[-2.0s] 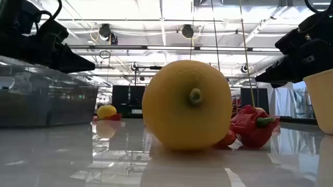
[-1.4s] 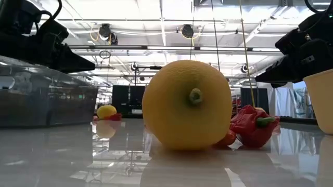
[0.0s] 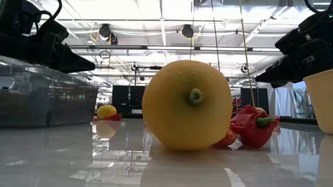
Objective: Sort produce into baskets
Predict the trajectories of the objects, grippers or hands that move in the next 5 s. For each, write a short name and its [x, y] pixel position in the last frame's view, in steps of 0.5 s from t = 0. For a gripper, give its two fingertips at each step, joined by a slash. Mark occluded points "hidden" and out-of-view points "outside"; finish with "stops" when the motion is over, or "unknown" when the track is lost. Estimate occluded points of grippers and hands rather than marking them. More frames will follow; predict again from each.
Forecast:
robot's left gripper: [95, 68]/[95, 66] [95, 68]/[95, 66] [95, 68]/[95, 66] [95, 68]/[95, 66] [95, 69]/[96, 64] [100, 56]/[103, 55] [111, 85]/[113, 86] [111, 102]/[106, 104] [111, 112]/[105, 114] [107, 114]/[102, 117] [106, 115]/[103, 117]
robot's right gripper: [255, 80]/[255, 80] [255, 80]/[255, 80] [255, 80]/[255, 80] [253, 71]/[253, 71] [249, 56]/[249, 56] [248, 60]/[248, 60] [249, 65]/[249, 65] [253, 66]/[253, 66] [254, 69]/[254, 69] stops

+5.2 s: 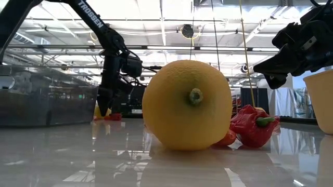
yellow lemon: [102, 112] [138, 83] hidden hidden hidden hidden hidden hidden hidden hidden hidden
robot's left gripper: [107, 114]/[103, 116] [150, 83]/[150, 79] [177, 72]/[179, 71] [177, 72]/[179, 71] [180, 59]/[181, 52] [173, 63]/[182, 52] [171, 93]/[183, 85] [168, 111]/[179, 108] [168, 117]/[178, 115] [186, 89]/[196, 86] [184, 82]/[194, 80]
robot's right gripper: [254, 69]/[254, 69] [253, 68]/[253, 68] [253, 67]/[253, 67] [253, 67]/[253, 67] [253, 67]/[253, 67] [255, 73]/[255, 73] [256, 76]/[256, 76] [257, 79]/[257, 79] stops

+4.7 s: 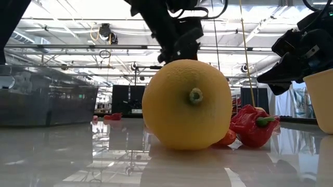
robot's left gripper: [190, 79]/[200, 77] [187, 80]/[197, 77] [187, 80]/[199, 77] [173, 64]/[182, 58] [120, 46]/[132, 28] [30, 18]/outside outside outside outside outside outside

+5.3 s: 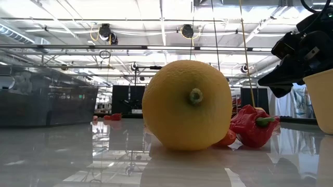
robot's left gripper: outside outside [149, 43]/[164, 32] [190, 76]/[201, 70] [187, 95]/[198, 91] [184, 97]/[196, 93] [190, 81]/[201, 77] [176, 61]/[185, 55] [179, 37]/[184, 27] [179, 40]/[182, 29] [177, 45]/[179, 36]
robot's right gripper: [259, 83]/[259, 83] [259, 83]/[259, 83] [257, 79]/[257, 79] [259, 83]/[259, 83] [252, 78]/[252, 78] [252, 76]/[252, 76] [247, 70]/[247, 70] [249, 75]/[250, 75] [242, 91]/[248, 92] [245, 107]/[259, 106] [246, 113]/[263, 112]

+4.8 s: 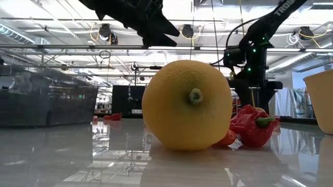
robot's left gripper: [177, 45]/[179, 34] [175, 48]/[175, 38] [173, 51]/[173, 41] [173, 51]/[173, 41] [171, 53]/[171, 44] [156, 61]/[154, 53] [142, 55]/[139, 45] [145, 51]/[143, 40] [144, 45]/[141, 30] [162, 44]/[158, 21] [171, 39]/[166, 8]
robot's right gripper: [245, 112]/[262, 111] [247, 115]/[267, 113] [244, 120]/[264, 119] [245, 120]/[260, 119] [239, 111]/[250, 112] [207, 75]/[215, 81] [177, 79]/[184, 84] [177, 81]/[185, 86] [179, 78]/[187, 83] [201, 71]/[202, 80] [235, 0]/[228, 36]

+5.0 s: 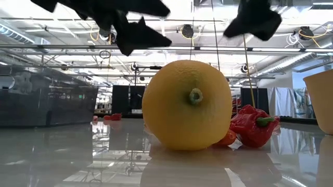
yellow lemon with green stem: [187, 105] [187, 105] [187, 105] [187, 105] [178, 105] [166, 107] [162, 108] [153, 94] [183, 49] [172, 78] [173, 79]
red pepper with green stem: [253, 127] [253, 127] [253, 127] [253, 127] [271, 130] [276, 132] stops
robot's left gripper: [171, 39]/[166, 8] [198, 6]/outside [226, 47]/[173, 23] [219, 62]/[156, 58] [206, 87]/[140, 88] [191, 99]/[130, 98] [186, 101]/[127, 100] [177, 79]/[138, 73] [187, 48]/[181, 46] [169, 80]/[173, 78] [175, 77]/[181, 71]
robot's right gripper: [235, 0]/[228, 36] outside/[258, 4] outside outside/[264, 1] outside/[254, 7] outside/[252, 7] outside/[251, 7] outside/[252, 8] outside/[249, 12] [267, 27]/[255, 41] [268, 29]/[255, 42]

